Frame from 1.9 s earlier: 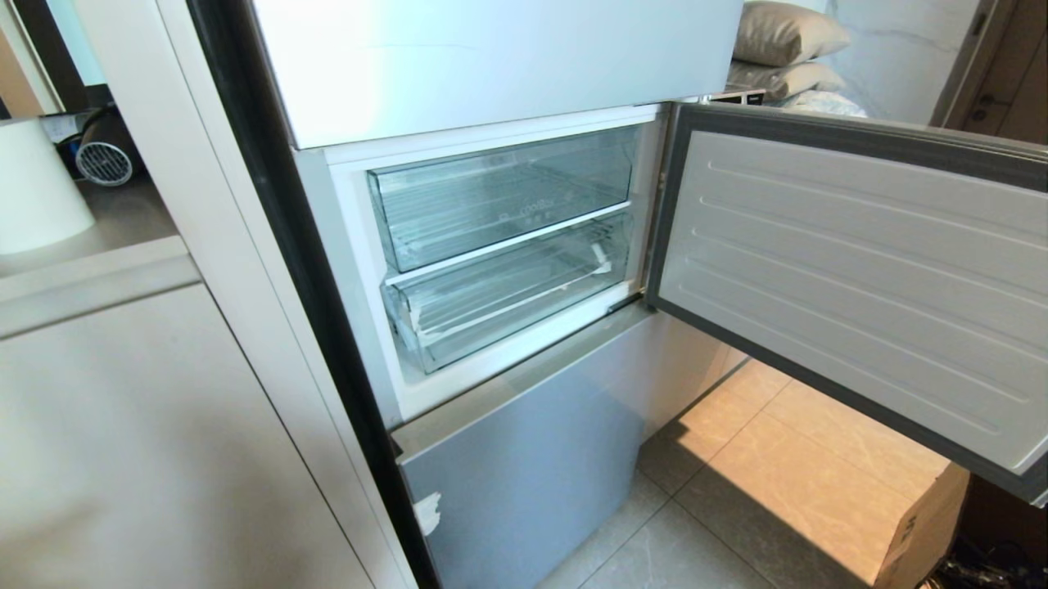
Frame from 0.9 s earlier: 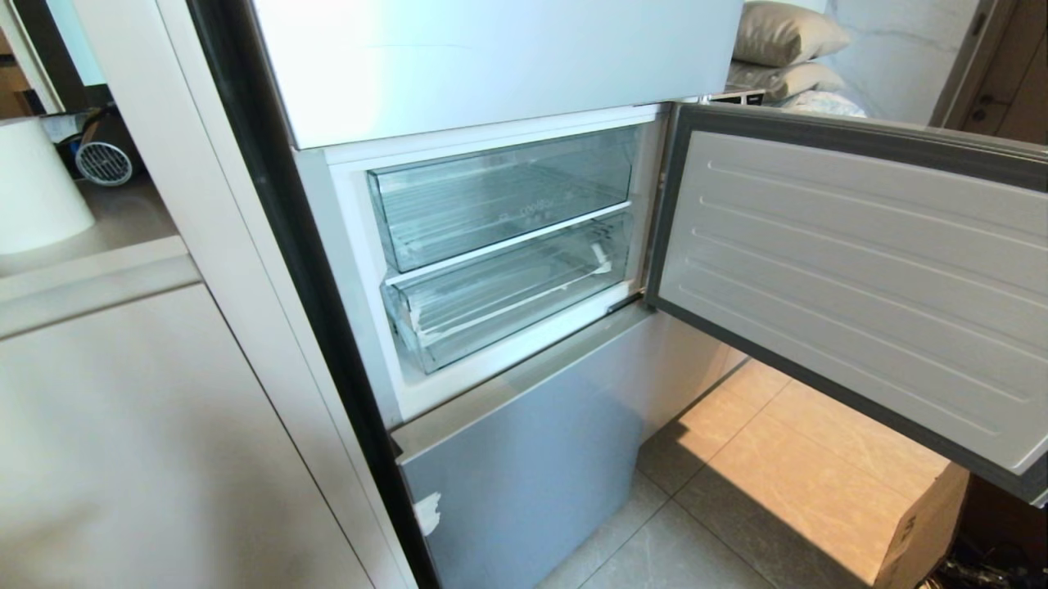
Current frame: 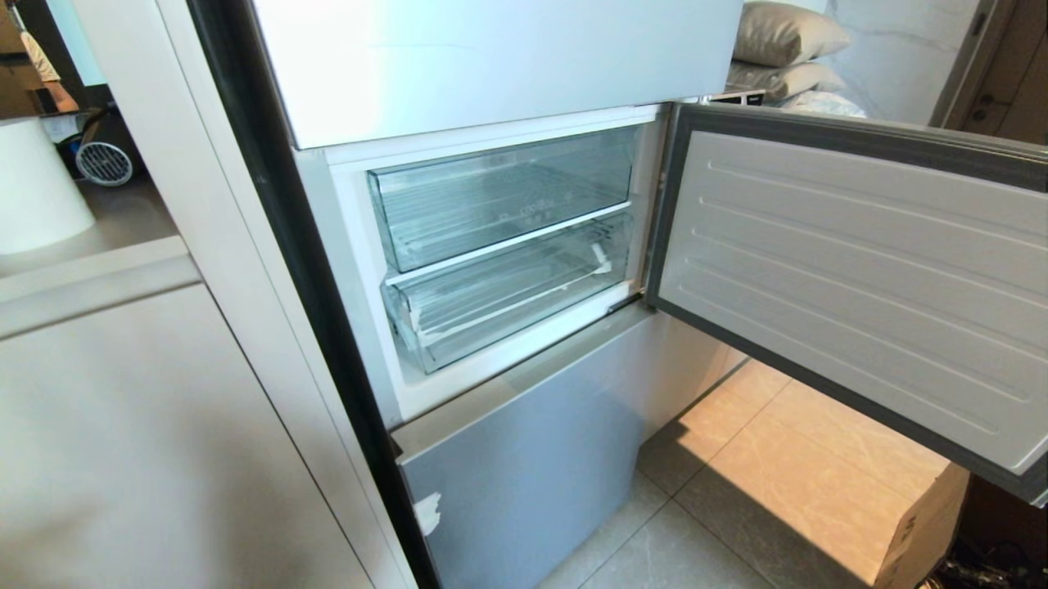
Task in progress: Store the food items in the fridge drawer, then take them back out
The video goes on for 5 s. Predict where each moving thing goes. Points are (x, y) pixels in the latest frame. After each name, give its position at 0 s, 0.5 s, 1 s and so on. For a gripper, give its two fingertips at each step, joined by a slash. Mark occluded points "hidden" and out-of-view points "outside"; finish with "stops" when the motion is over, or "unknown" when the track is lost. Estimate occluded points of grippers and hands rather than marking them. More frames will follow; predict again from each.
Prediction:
robot's left gripper: outside outside outside (129, 576)/(132, 578) (208, 497)/(211, 499) (259, 506)/(261, 507) (327, 474)/(330, 475) (408, 417)/(410, 418) (462, 387)/(464, 388) (468, 350)/(471, 350) (462, 344)/(465, 344)

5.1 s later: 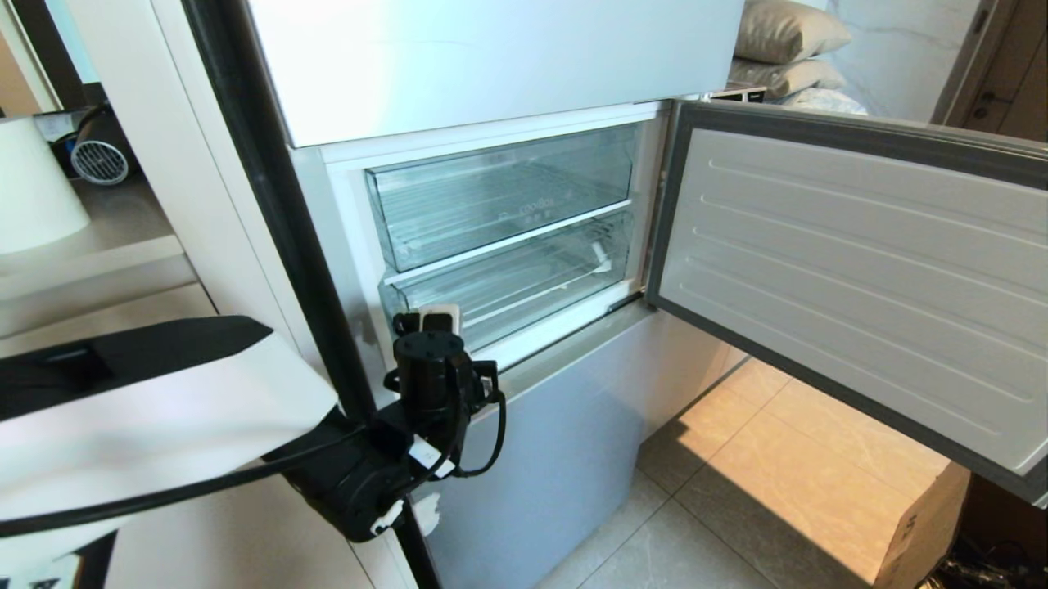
robot's left gripper: (459, 342)/(462, 342) (436, 327)/(439, 327) (436, 327)/(438, 326) (379, 285)/(382, 285) outside outside outside outside stops
robot's right gripper: outside outside outside outside outside outside outside (630, 377)/outside outside stops

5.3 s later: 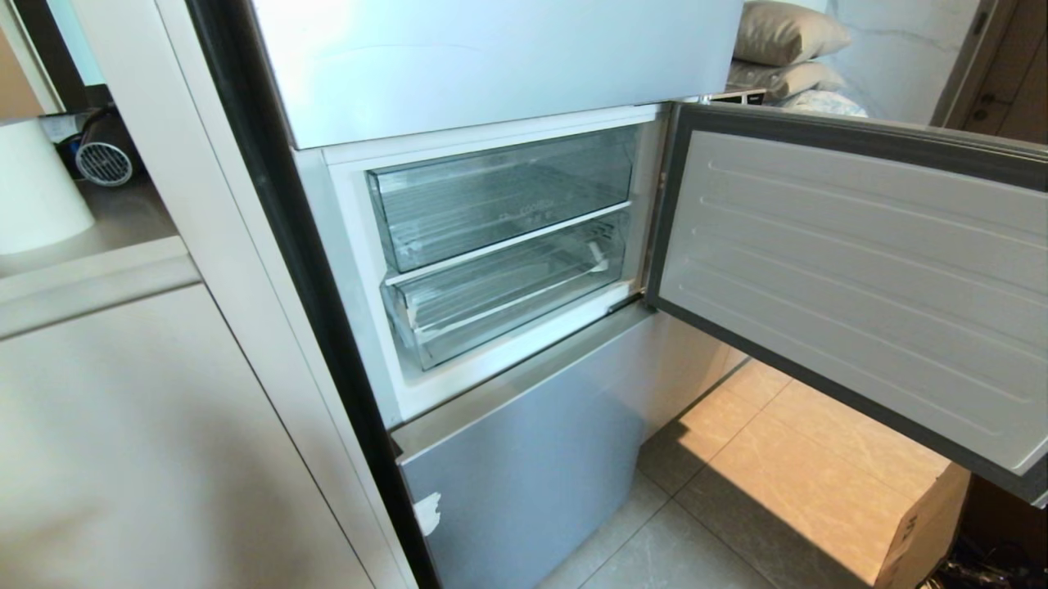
silver fridge door: (866, 278) (866, 278) (866, 278) (866, 278) (866, 278) (867, 283) (869, 296) (866, 320) (847, 331) (828, 343) (723, 334)
robot's right gripper: outside outside outside outside outside outside outside outside outside (931, 220)/(931, 222) (749, 233)/(750, 234)

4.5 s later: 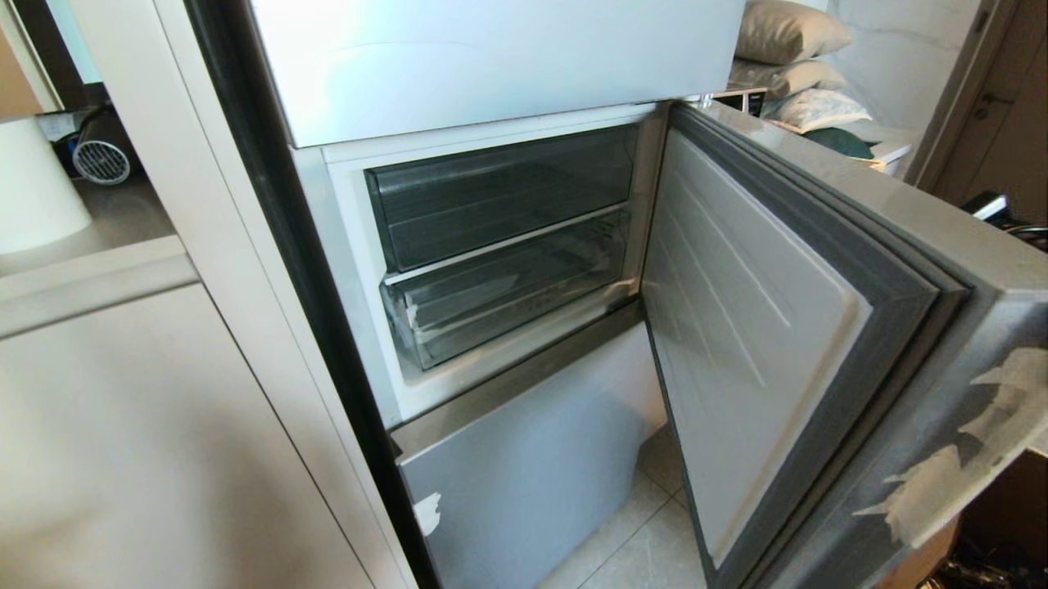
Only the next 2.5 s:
silver fridge door: (827, 344) (707, 331) (544, 289) (509, 265) stops
robot's right gripper: (914, 221)/(915, 223) (738, 234)/(739, 235) (606, 216)/(607, 217) (606, 227)/(607, 228) (730, 293)/(731, 293) (982, 503)/(984, 502)

